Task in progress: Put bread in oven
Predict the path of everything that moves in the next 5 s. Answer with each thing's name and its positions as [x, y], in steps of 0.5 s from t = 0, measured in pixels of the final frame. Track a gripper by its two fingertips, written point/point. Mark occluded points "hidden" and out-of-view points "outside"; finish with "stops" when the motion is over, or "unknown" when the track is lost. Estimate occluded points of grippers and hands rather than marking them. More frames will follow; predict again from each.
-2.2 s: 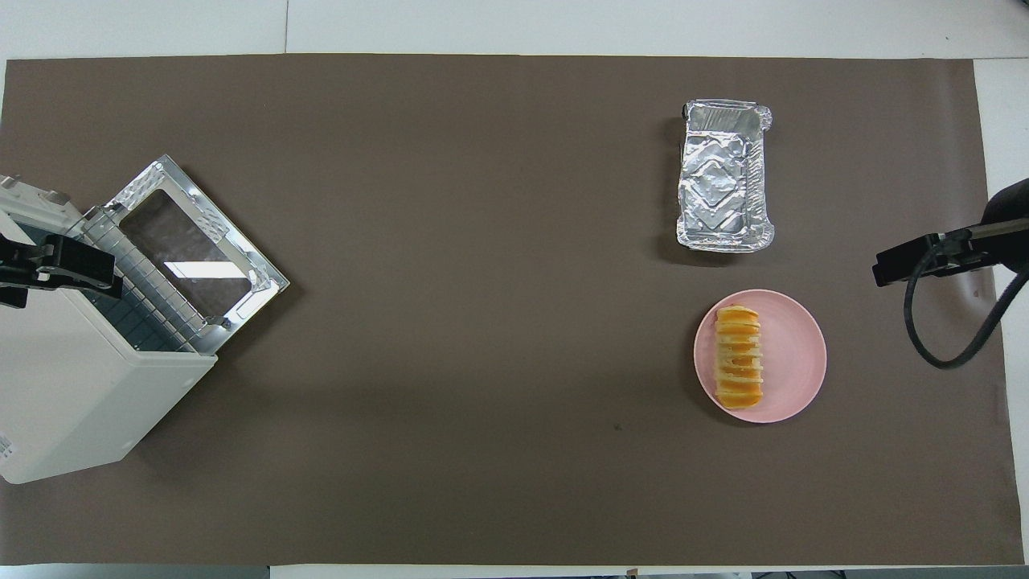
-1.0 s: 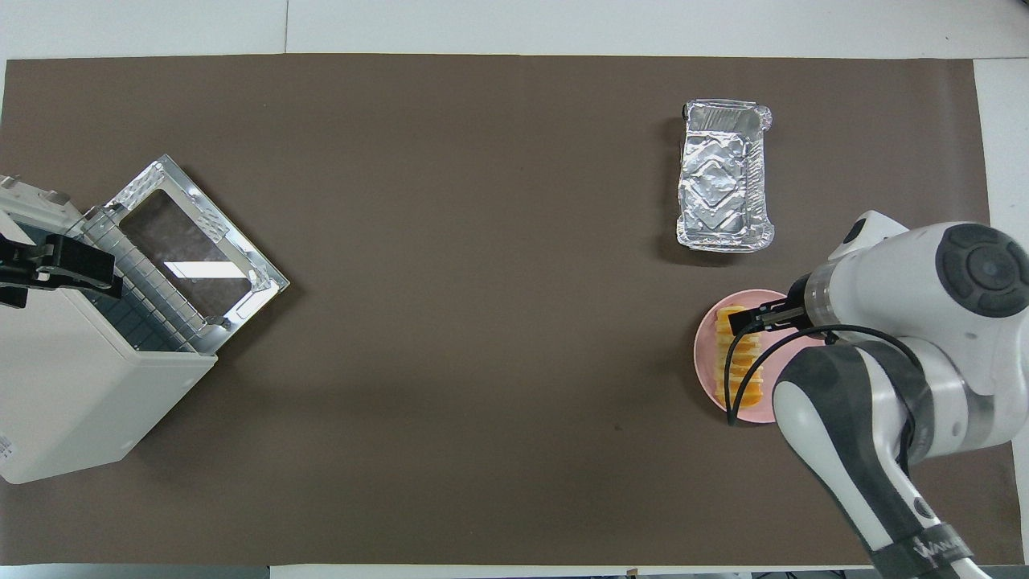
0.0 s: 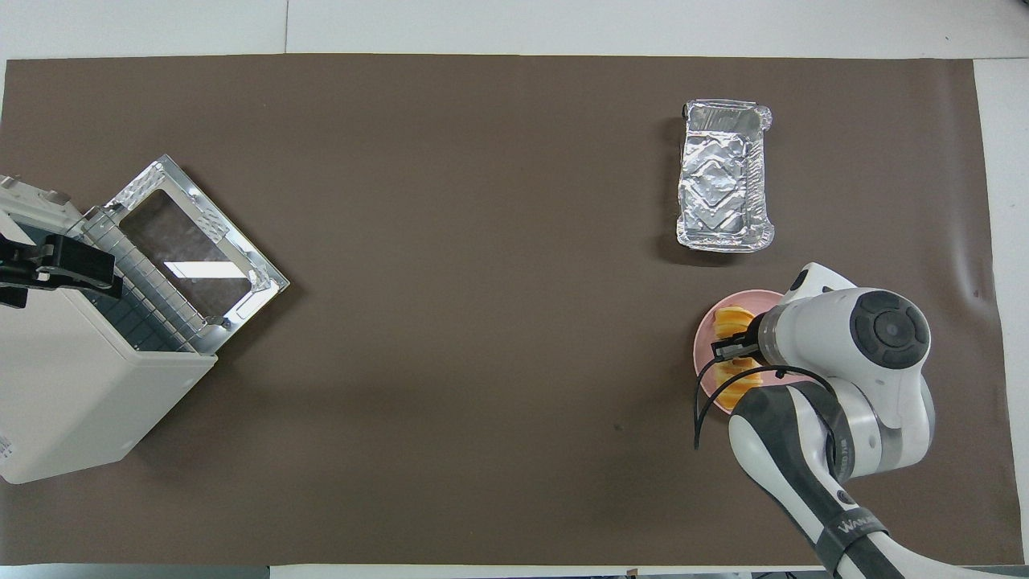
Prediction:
ridged golden bread loaf: [736, 355] [750, 320] [757, 204] [715, 176] [715, 182] [715, 182] [716, 189] [681, 195] [488, 248] [452, 280] [449, 289]
aluminium foil tray: [725, 175] [725, 175] [725, 175] [726, 177] [728, 180] [728, 180] [731, 185] [696, 189] [495, 242] [455, 277] [452, 288]
robot's right gripper: [747, 339]/[722, 345] [759, 301]/[752, 303] [764, 180]/[757, 181] [721, 158]/[715, 159] [755, 159]/[714, 165] [799, 147]/[751, 155] [764, 170]/[751, 172] [732, 171]/[731, 171] [527, 225]/[526, 225] [491, 267]/[490, 267] [559, 238]/[511, 238]

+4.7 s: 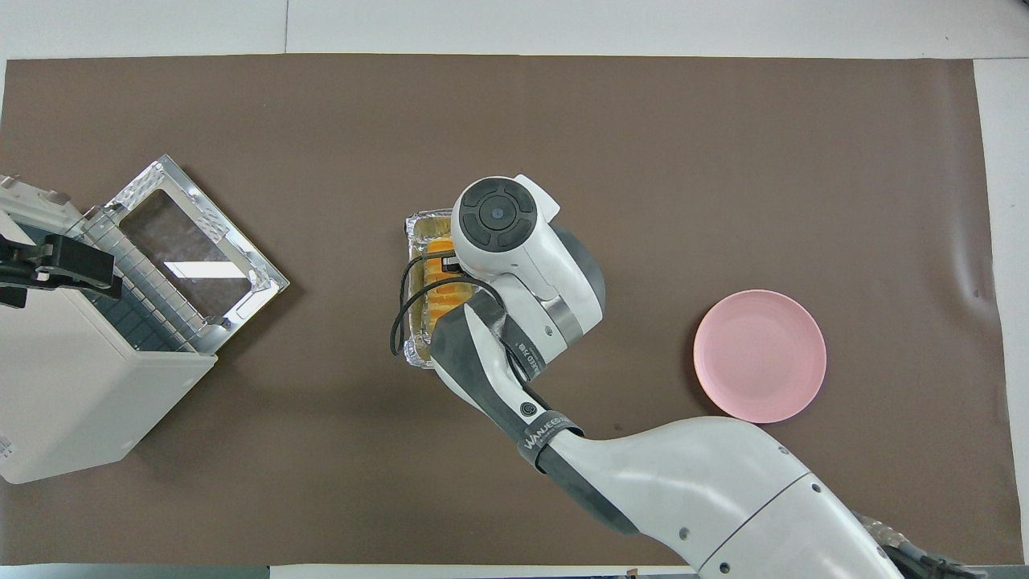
ridged golden bread loaf: [449, 289] [449, 289] [449, 289] [449, 289] hidden hidden [306, 243] [225, 246] [141, 266] [112, 290] [109, 293]
aluminium foil tray: [452, 288] [452, 288] [452, 288] [452, 288] [452, 288] [445, 288] [350, 259] [224, 245] [143, 262] [110, 280] [108, 281]
robot's left gripper: [110, 288]/[19, 297] [120, 288]/[29, 296] [364, 242]/[283, 249] [492, 246]/[430, 254] [516, 290]/[484, 293] [496, 299]/[495, 299] [421, 251]/[420, 251] [277, 226]/[276, 226] [184, 240]/[183, 241] [155, 270]/[154, 271] [153, 271]/[152, 271]
robot's right gripper: [496, 266]/[484, 267] [658, 189]/[587, 190] [905, 170]/[824, 179] [977, 227]/[893, 236] [984, 257]/[898, 266] stops

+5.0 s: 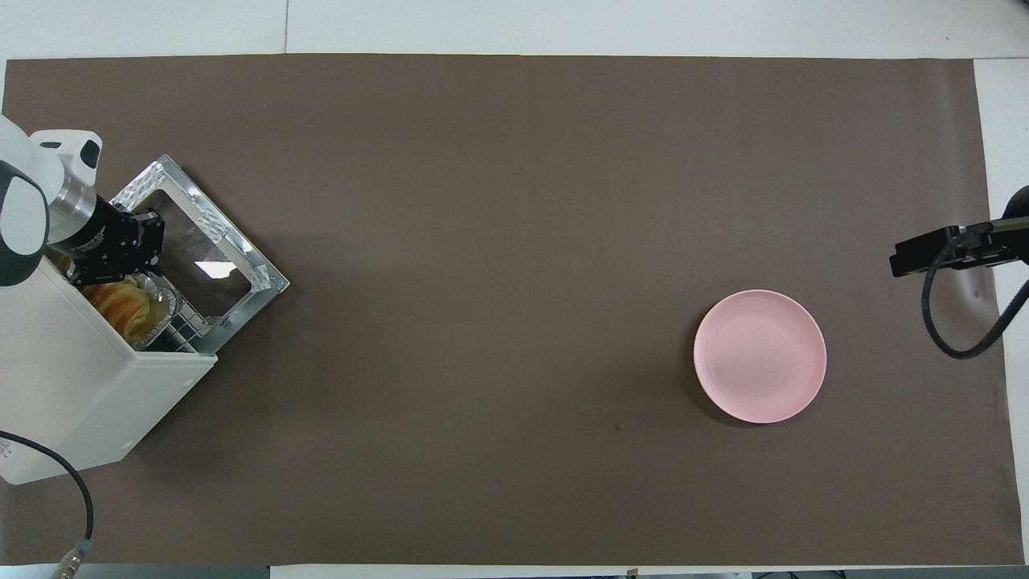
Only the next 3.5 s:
robot's left gripper: [153, 270]/[152, 271] [165, 241]/[123, 272] [163, 182]/[101, 223] [112, 268]/[27, 293] [70, 348]/outside [113, 322]/[20, 327] [115, 308]/[25, 314] [113, 300]/[22, 305]

